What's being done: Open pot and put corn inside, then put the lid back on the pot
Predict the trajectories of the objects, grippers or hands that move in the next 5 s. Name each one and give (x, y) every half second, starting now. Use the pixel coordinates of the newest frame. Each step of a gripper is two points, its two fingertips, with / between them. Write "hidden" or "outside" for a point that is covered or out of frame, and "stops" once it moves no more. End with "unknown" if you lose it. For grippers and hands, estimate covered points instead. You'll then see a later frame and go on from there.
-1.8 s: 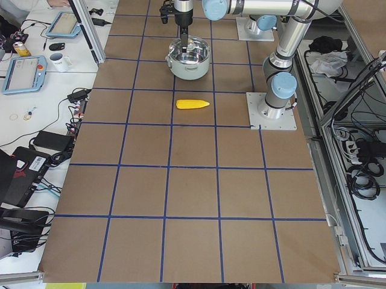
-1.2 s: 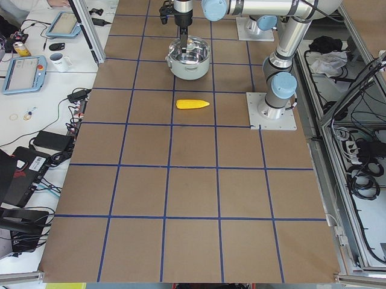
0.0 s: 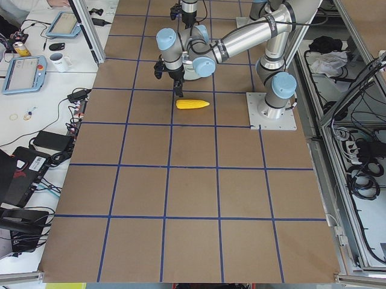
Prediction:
yellow corn cob: (192, 104) (192, 104) (192, 104) (192, 104) (191, 102) (190, 95) (189, 82) (188, 58) (188, 44) (189, 48) (190, 51)
glass pot lid: (189, 49) (189, 49) (189, 49) (189, 48) (188, 40) (187, 17) (186, 2) hidden hidden hidden hidden
robot's left gripper: (183, 99)/(184, 85) (185, 105)/(185, 91) (186, 109)/(186, 95) (187, 110)/(186, 97) (189, 108)/(187, 100) (191, 103)/(189, 96) (181, 86)/(180, 81) (179, 58)/(178, 53) (186, 43)/(185, 39) (186, 46)/(186, 42) (187, 53)/(186, 49)
robot's right gripper: (186, 46)/(189, 37) (186, 47)/(189, 38) (187, 48)/(189, 39) (187, 47)/(189, 42) (186, 43)/(187, 38) (183, 16)/(184, 11) outside outside stops

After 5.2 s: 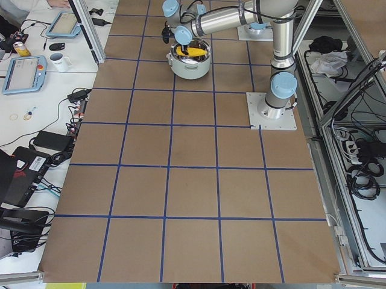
glass pot lid: hidden hidden hidden hidden hidden (188, 38) (189, 42) (190, 45) stops
robot's left gripper: (187, 55)/(187, 50) (187, 58)/(186, 47) (185, 55)/(184, 44) (179, 52)/(179, 40) (170, 50)/(170, 39) (169, 49)/(169, 38) (167, 49)/(167, 37) (168, 45)/(168, 34) (176, 48)/(176, 37) stops
robot's right gripper: outside outside outside outside (186, 15)/(188, 11) (186, 36)/(188, 31) (187, 41)/(188, 37) (188, 42)/(189, 37) stops

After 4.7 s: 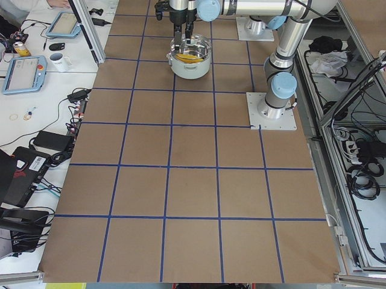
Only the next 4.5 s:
robot's right gripper: (188, 43)/(190, 38) (189, 44)/(190, 39) (189, 45)/(190, 41) (188, 45)/(190, 40) (188, 45)/(190, 40) (187, 44)/(190, 36) (185, 26)/(187, 17) outside outside outside

